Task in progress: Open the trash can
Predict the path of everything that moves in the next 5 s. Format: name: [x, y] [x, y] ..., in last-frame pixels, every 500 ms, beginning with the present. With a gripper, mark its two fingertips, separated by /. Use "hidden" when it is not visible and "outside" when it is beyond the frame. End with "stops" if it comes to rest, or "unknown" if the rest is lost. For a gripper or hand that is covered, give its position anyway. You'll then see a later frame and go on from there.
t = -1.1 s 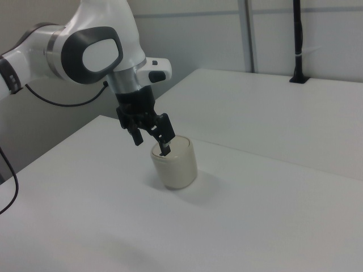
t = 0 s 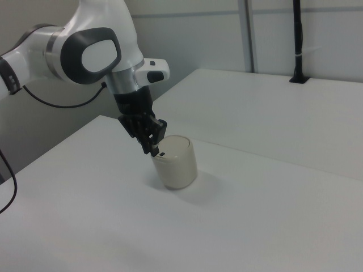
cream trash can lid: [171, 146] [171, 146] [171, 146] [171, 146] [171, 146] [171, 146] [171, 146] [172, 142] [174, 134] [175, 127] [175, 127]
gripper: [157, 154]/[150, 152] [154, 153]/[153, 153] [162, 151]/[161, 151] [167, 147]/[167, 147] [168, 143]/[168, 143] [163, 148]/[163, 148] [164, 150]/[164, 150] [163, 145]/[163, 145] [149, 122]/[148, 122] [134, 131]/[134, 131] [140, 146]/[139, 146]

